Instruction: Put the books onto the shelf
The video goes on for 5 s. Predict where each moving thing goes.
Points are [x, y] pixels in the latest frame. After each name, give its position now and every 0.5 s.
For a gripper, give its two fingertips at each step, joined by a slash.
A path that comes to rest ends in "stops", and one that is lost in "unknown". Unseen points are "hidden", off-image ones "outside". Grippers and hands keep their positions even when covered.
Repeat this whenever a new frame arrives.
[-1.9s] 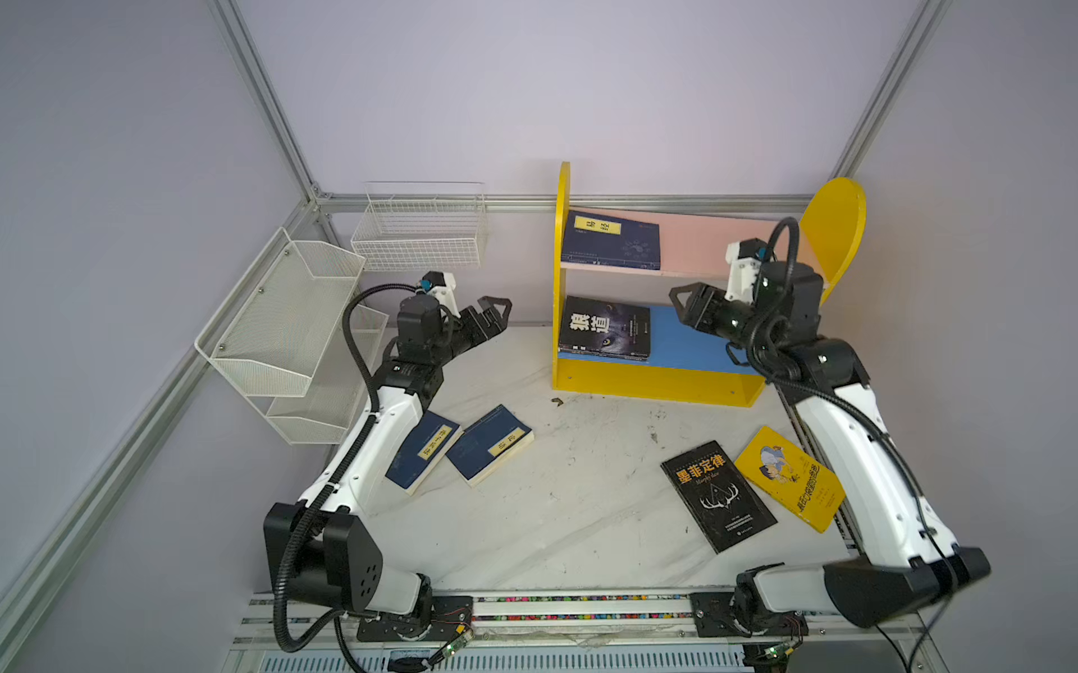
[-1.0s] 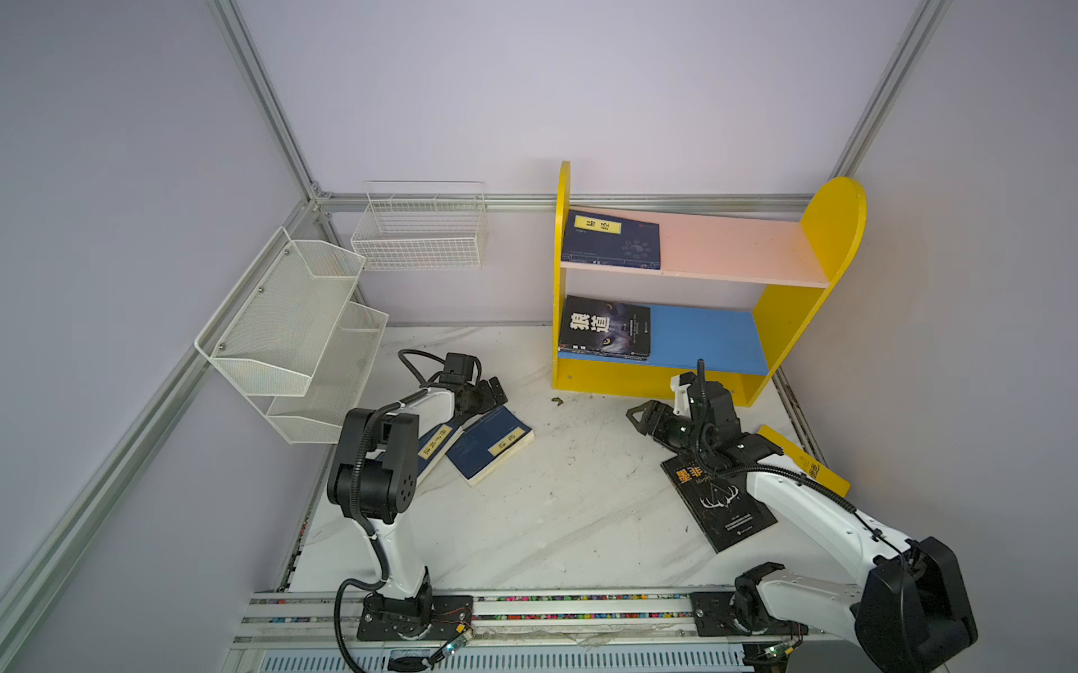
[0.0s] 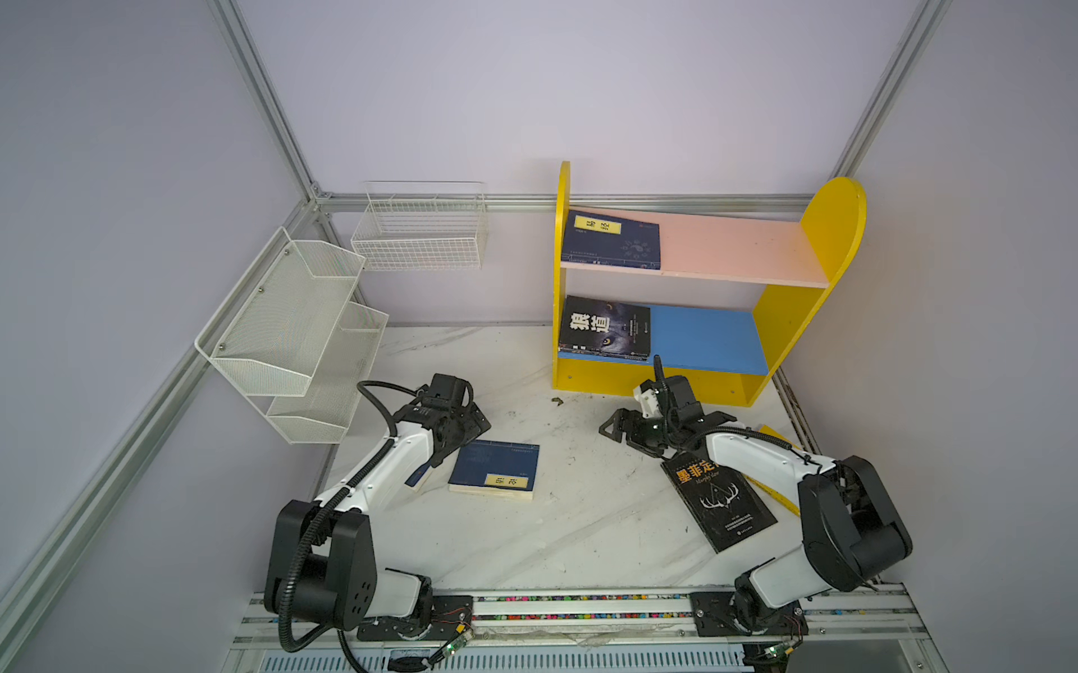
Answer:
blue book with short yellow label: [494, 468] [494, 468] [561, 432] [560, 432] [564, 434] [576, 437] [588, 441] [584, 441] [581, 441] [596, 336] [601, 261]
robot's left gripper: [445, 450]/[481, 424] [446, 490]/[481, 464] [535, 463]/[574, 451] [507, 433]/[544, 428] [525, 433]/[556, 427] [557, 452]/[586, 445] [558, 436]/[578, 417] [569, 411]/[578, 399] [564, 421]/[566, 418] [582, 319]/[584, 318] [580, 184]/[583, 184]
robot's right gripper: [600, 430]/[626, 442] [593, 420]/[622, 431] [599, 409]/[628, 421] [599, 416]/[625, 430] [595, 431]/[607, 436] [594, 414]/[604, 416] [595, 420]/[604, 421] [584, 416]/[593, 416] [584, 419]/[594, 420] [631, 297]/[655, 308] [677, 254]/[692, 264]

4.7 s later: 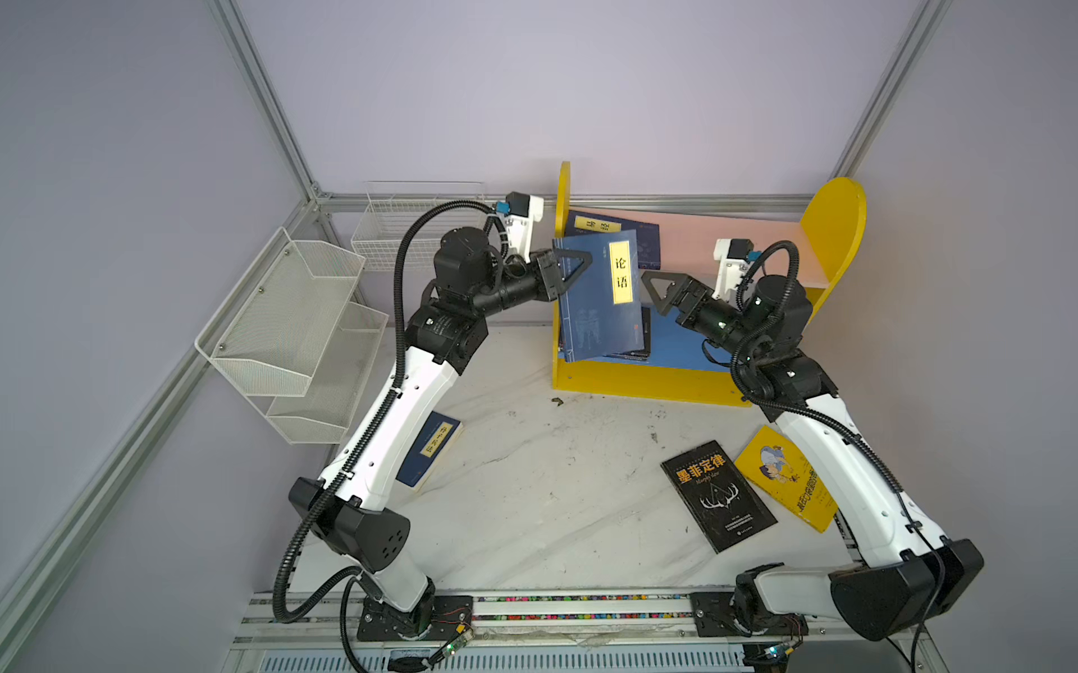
blue book with short yellow label: [601, 294] [601, 239] [601, 183] [620, 191] [632, 194] [621, 190] [617, 180] [630, 181] [644, 179] [630, 198] [617, 213]
robot's left gripper: [587, 258]/[590, 258] [571, 168]/[573, 166] [569, 162]/[570, 160] [568, 178]/[576, 165] [563, 204]/[572, 193] [570, 200]/[571, 199] [573, 194]/[573, 192] [576, 195]/[577, 193] [532, 212]/[542, 193] [509, 216]/[519, 197] [510, 224]/[520, 204]
robot's right gripper: [645, 275]/[668, 287] [663, 259]/[669, 270] [611, 253]/[611, 262] [617, 239]/[616, 241] [641, 238]/[639, 240] [637, 237]/[635, 239] [659, 224]/[656, 233] [662, 221]/[662, 224] [693, 206]/[693, 209] [671, 232]/[671, 235] [654, 238]/[655, 242]

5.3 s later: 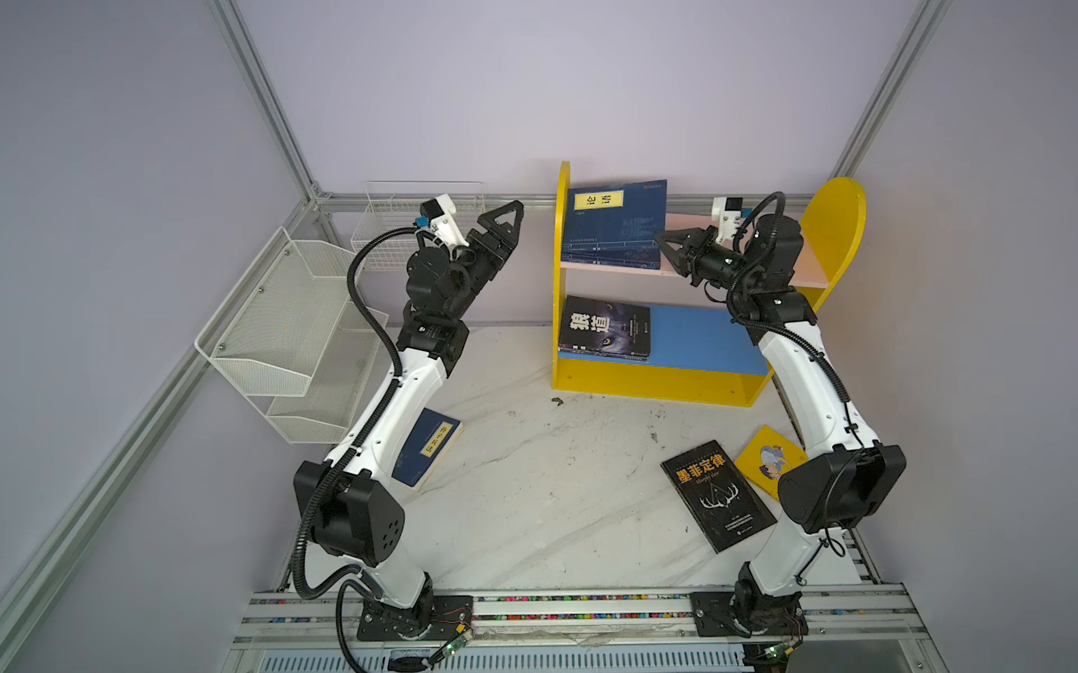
robot's left gripper: [510, 224]/[520, 204] [510, 225]/[520, 205] [511, 225]/[520, 204] [512, 233]/[520, 212] [507, 240]/[515, 218] [504, 240]/[512, 218] [503, 241]/[512, 219] [451, 370]/[488, 349] [414, 439]/[448, 418] [393, 428]/[424, 403] [397, 430]/[426, 403]
robot's right gripper: [654, 235]/[655, 238] [654, 236]/[655, 240] [655, 241]/[656, 244] [651, 241]/[656, 251] [652, 234]/[667, 247] [655, 244]/[670, 253] [649, 243]/[661, 251] [685, 290]/[717, 304] [643, 340]/[674, 355] [631, 349]/[663, 364] [624, 349]/[656, 364]

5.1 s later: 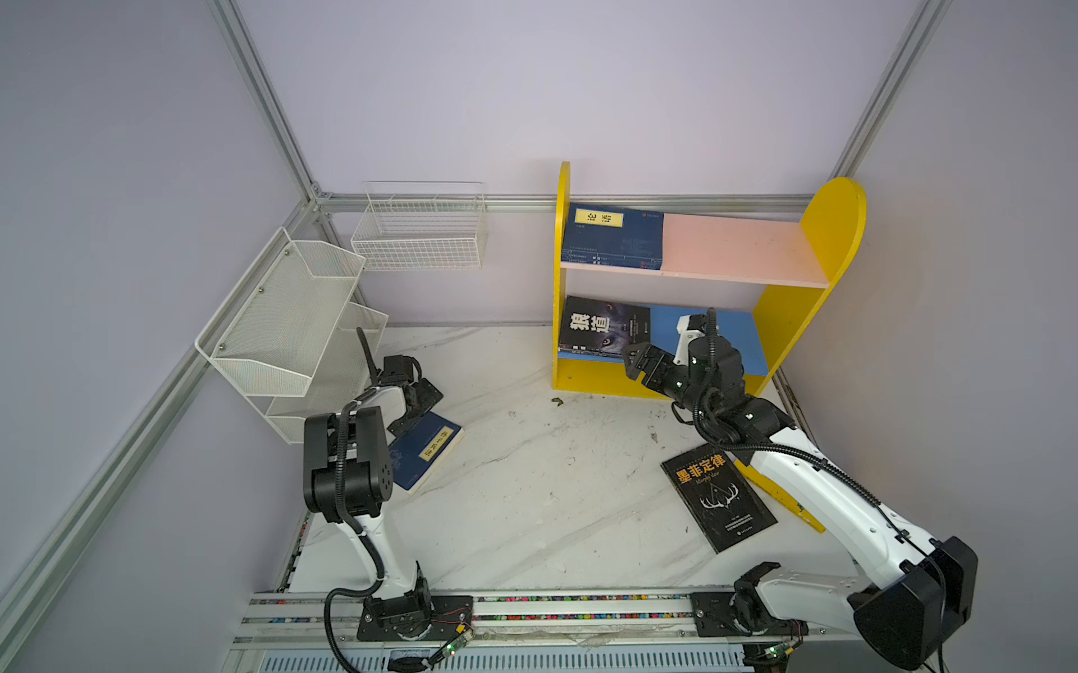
blue book with long yellow label: [418, 449] [428, 455] [438, 460] [473, 462] [533, 455] [537, 454] [544, 454] [558, 449] [553, 441] [543, 435] [533, 431]
robot's left gripper: [407, 429]/[435, 401] [433, 439]/[464, 411] [385, 476]/[417, 445] [437, 469]/[467, 440] [487, 458]/[523, 440] [500, 441]/[532, 433] [529, 467]/[559, 461] [519, 472]/[547, 455] [532, 455]/[549, 431] [533, 446]/[542, 429] [531, 442]/[533, 439]
robot's right gripper: [624, 349]/[656, 364] [585, 389]/[617, 397] [504, 434]/[532, 431] [494, 440]/[518, 435] [564, 398]/[596, 401] [565, 451]/[590, 460] [549, 409]/[570, 417] [566, 433]/[583, 433] [563, 433]/[571, 431] [550, 431]/[558, 428] [547, 433]/[557, 430]

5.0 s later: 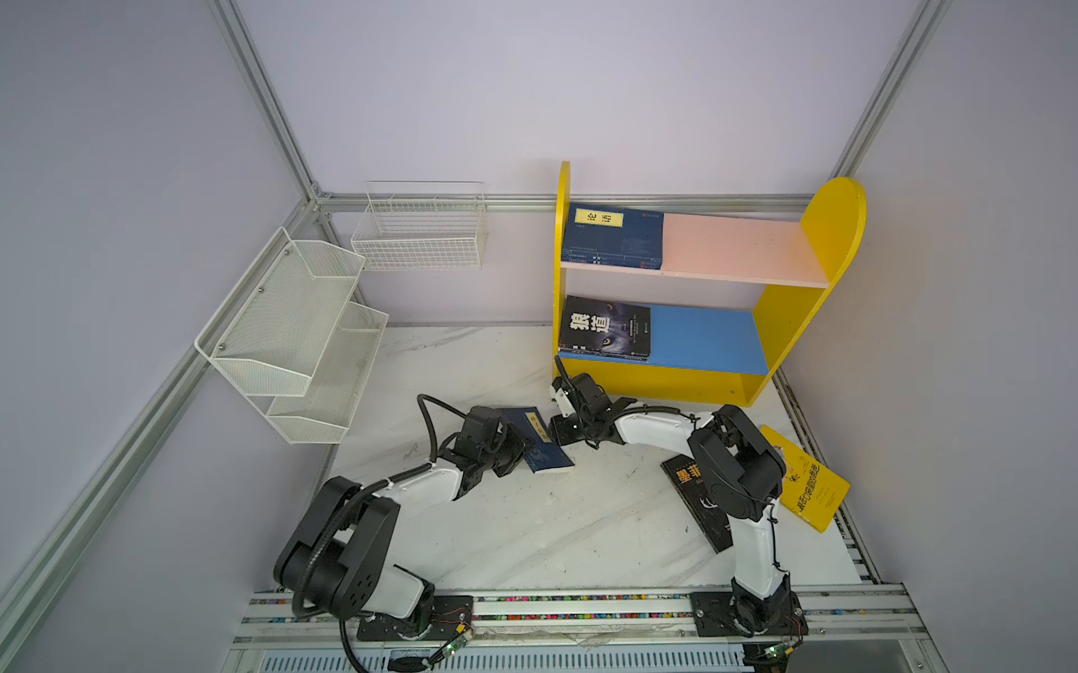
blue book with long yellow label: [532, 439] [538, 320] [548, 217] [585, 220] [598, 218] [603, 224] [594, 233] [588, 205] [598, 211] stops
robot's left gripper: [532, 444]/[533, 442] [527, 320]/[530, 320] [548, 236]/[550, 235] [581, 241]/[582, 241] [582, 237]/[596, 235] [568, 230]/[578, 229] [561, 218]/[562, 218] [561, 204]/[561, 202] stops
robot's right gripper: [547, 433]/[556, 431] [594, 298]/[620, 301] [625, 288]/[629, 287] [598, 268]/[597, 270] [610, 254]/[609, 255] [620, 273]/[619, 275] [633, 274]/[629, 283] [657, 260]/[655, 268] [645, 244]/[649, 253] [637, 249]/[640, 258] [631, 244]/[631, 247]

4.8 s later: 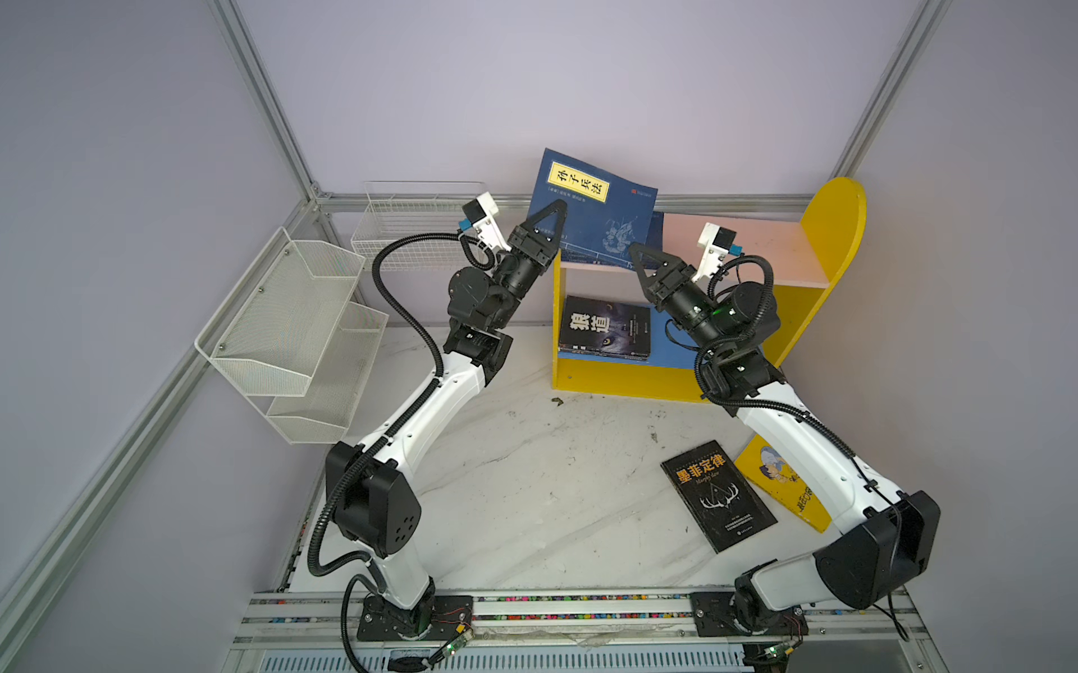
blue book with long yellow label: [590, 209] [625, 193] [655, 181] [631, 207] [618, 216] [615, 218] [613, 225] stops
robot's left gripper: [565, 206]/[566, 204] [558, 206]/[562, 195] [504, 196]/[508, 180] [511, 216]/[515, 201] [513, 224]/[516, 207] [513, 222]/[515, 205] [510, 222]/[511, 204] [508, 220]/[508, 202] [509, 224]/[508, 206] [515, 246]/[521, 227] [511, 361]/[542, 350]
robot's right gripper: [630, 247]/[630, 250] [655, 227]/[656, 230] [711, 195]/[711, 198] [668, 229]/[670, 233] [654, 228]/[655, 231] [652, 231]/[654, 236] [647, 238]/[653, 243] [642, 240]/[656, 249] [643, 237]/[664, 247] [648, 253]/[680, 263] [703, 369]/[742, 394]

